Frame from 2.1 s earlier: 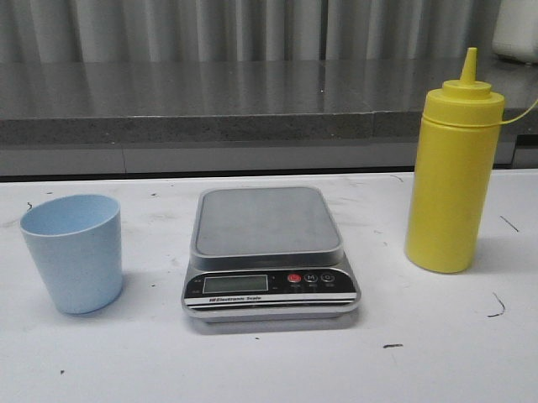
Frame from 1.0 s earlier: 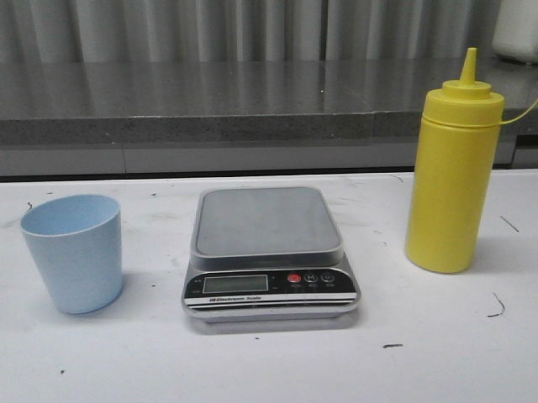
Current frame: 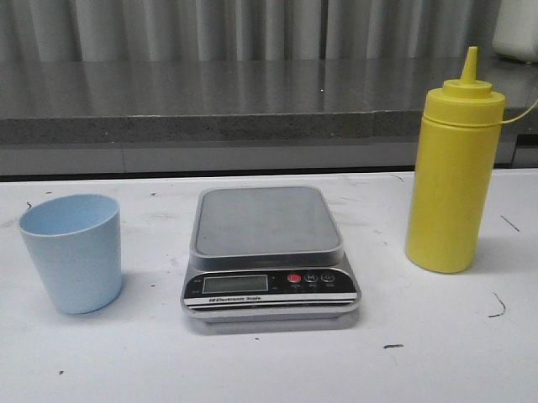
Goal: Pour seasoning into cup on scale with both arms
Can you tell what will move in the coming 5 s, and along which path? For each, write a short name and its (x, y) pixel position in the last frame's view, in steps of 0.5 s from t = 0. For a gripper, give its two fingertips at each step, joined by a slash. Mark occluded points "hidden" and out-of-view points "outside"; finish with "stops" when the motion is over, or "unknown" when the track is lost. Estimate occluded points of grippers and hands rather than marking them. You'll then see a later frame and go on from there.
light blue cup: (75, 253) (75, 253) (75, 253) (75, 253) (75, 253) (73, 254) (74, 243) (119, 162) (242, 143) (265, 173) (269, 180)
robot's left gripper: outside outside outside outside (62, 154)/(109, 171) (88, 245)/(129, 269) (108, 275)/(111, 277) (159, 150)/(161, 150) (288, 154)/(290, 155) (294, 182)/(307, 188) (280, 138)/(322, 152)

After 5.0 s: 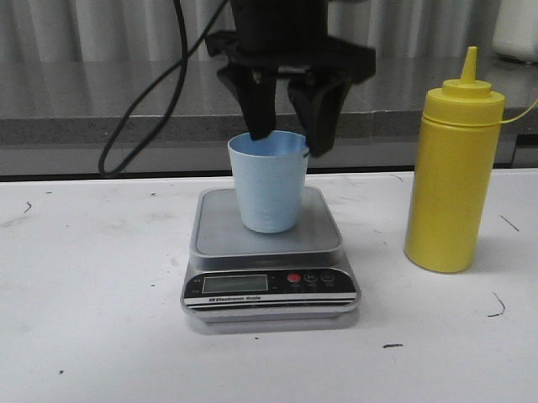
robot's left gripper: (280, 138)/(322, 152) (195, 55)/(201, 56) outside outside outside outside outside outside outside outside outside
robot's right gripper: outside outside outside outside outside outside (511, 221)/outside (449, 261)/(509, 256) (433, 234)/(491, 231) (427, 212)/(483, 212) (401, 177)/(453, 178)

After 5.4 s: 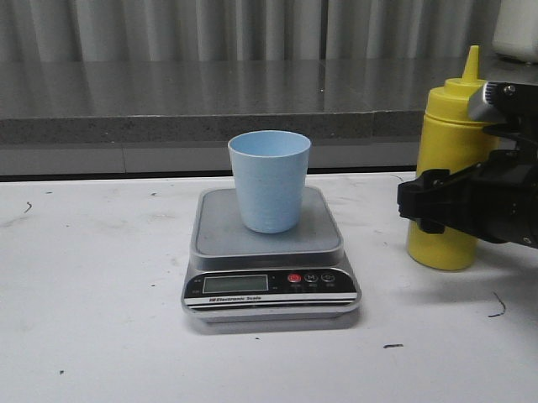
yellow squeeze bottle: (456, 170) (456, 82) (390, 42) (361, 32) (351, 24) (373, 17) (419, 9) (421, 33) (438, 58) (468, 112) (458, 160)
robot's right gripper: (402, 199)/(450, 199) (405, 110)/(455, 95) (376, 79)/(397, 30) (367, 50)/outside (354, 25)/outside (353, 25)/outside (383, 6)/outside (384, 51)/(430, 49) (391, 42)/(441, 39) (422, 157)/(476, 155) (406, 193)/(457, 190)

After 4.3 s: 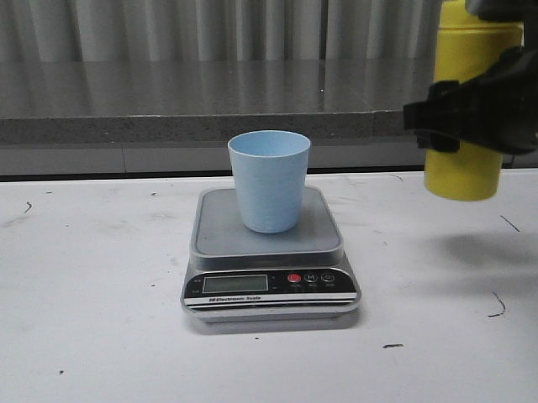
yellow squeeze bottle: (472, 94) (462, 142) (456, 170) (458, 171) (462, 174) stops
robot's right gripper: (421, 120)/(476, 117) (404, 187)/(455, 183) (407, 194)/(458, 191) (406, 193)/(459, 190) (401, 189)/(460, 185) (432, 258)/(495, 251) (523, 250)/(527, 250) outside outside outside outside

